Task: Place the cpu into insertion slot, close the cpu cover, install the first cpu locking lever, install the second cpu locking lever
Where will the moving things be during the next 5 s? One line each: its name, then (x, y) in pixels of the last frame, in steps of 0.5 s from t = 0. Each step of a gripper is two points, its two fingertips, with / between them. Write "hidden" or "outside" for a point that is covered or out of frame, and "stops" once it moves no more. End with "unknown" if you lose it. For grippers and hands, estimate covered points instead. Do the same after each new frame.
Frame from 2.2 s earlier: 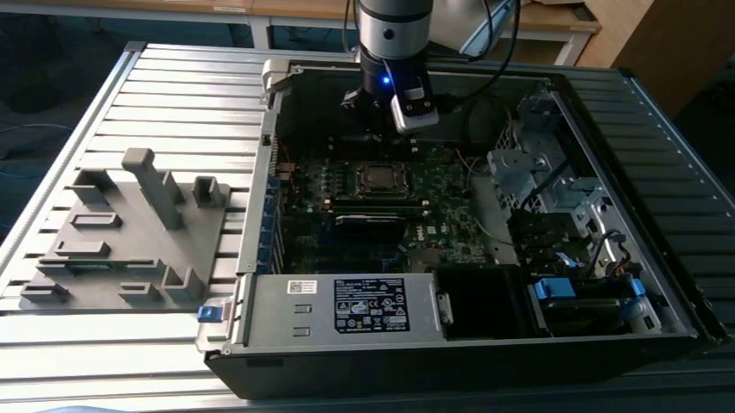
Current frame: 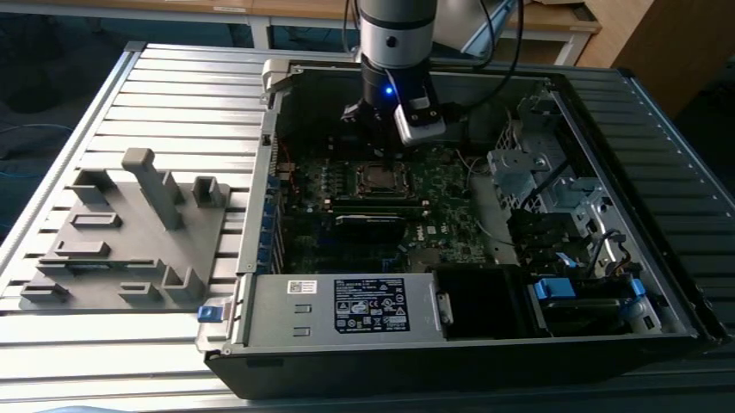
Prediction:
gripper: (391, 170)/(390, 170) (391, 175)/(391, 175) (392, 180)/(392, 180) (392, 181)/(392, 181) (388, 181)/(387, 181) stops

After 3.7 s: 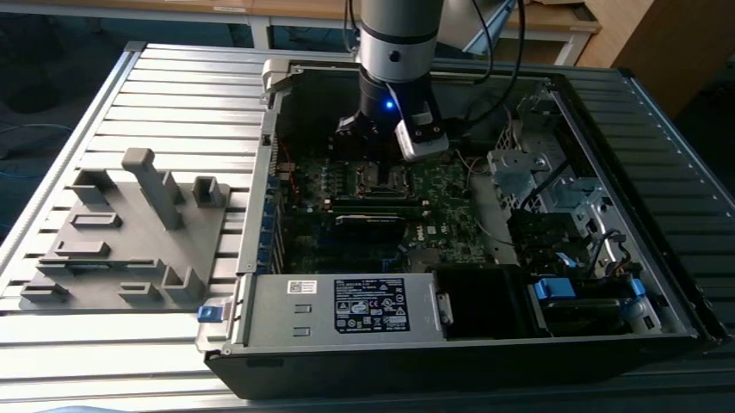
gripper: (386, 182)/(385, 182) (385, 182)/(385, 182) (385, 184)/(384, 184) (383, 185)/(383, 185) (381, 185)/(381, 185) (380, 187)/(380, 187) (380, 187)/(380, 187) (378, 187)/(378, 187) (377, 186)/(376, 186) (374, 188)/(374, 188) (370, 191)/(370, 191)

